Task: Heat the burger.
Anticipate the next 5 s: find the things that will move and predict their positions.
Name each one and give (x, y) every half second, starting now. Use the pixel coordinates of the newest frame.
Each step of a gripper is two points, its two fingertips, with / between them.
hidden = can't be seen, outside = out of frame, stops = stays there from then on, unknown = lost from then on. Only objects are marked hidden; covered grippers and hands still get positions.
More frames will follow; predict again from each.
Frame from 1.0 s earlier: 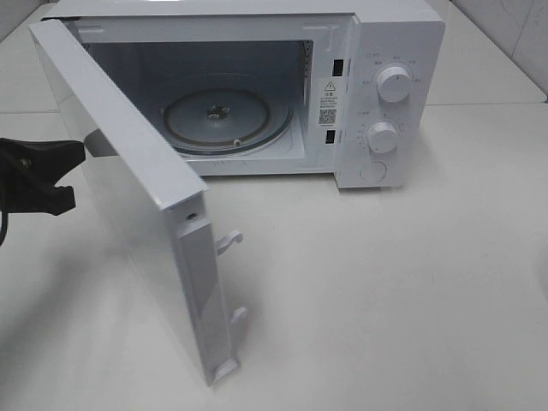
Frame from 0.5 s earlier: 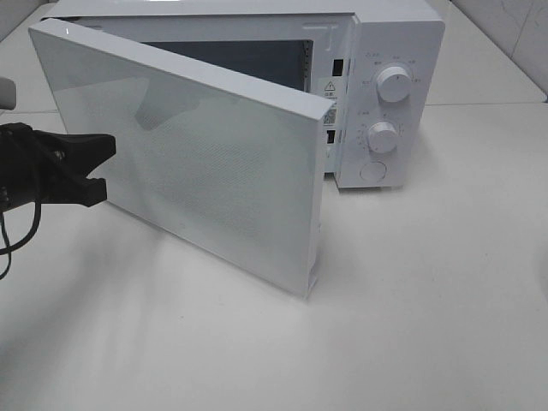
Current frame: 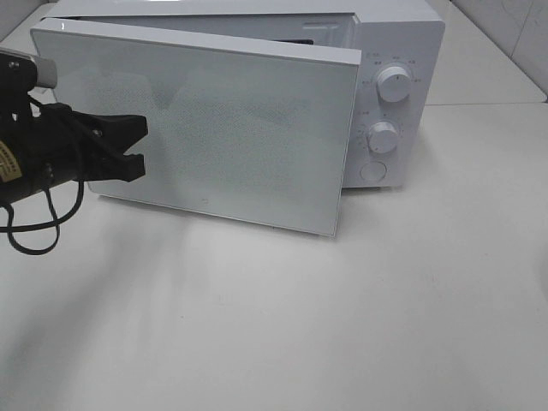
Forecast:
white microwave door: (200, 125) (201, 112) (201, 108) stops
black robot gripper: (143, 165)/(146, 125) (174, 143)/(167, 109) (211, 140)/(197, 109) (240, 135)/(222, 105) (301, 121)/(281, 85) (324, 89)/(297, 54) (313, 88)/(272, 44) (245, 167)/(197, 151) (123, 165)/(23, 144) outside outside

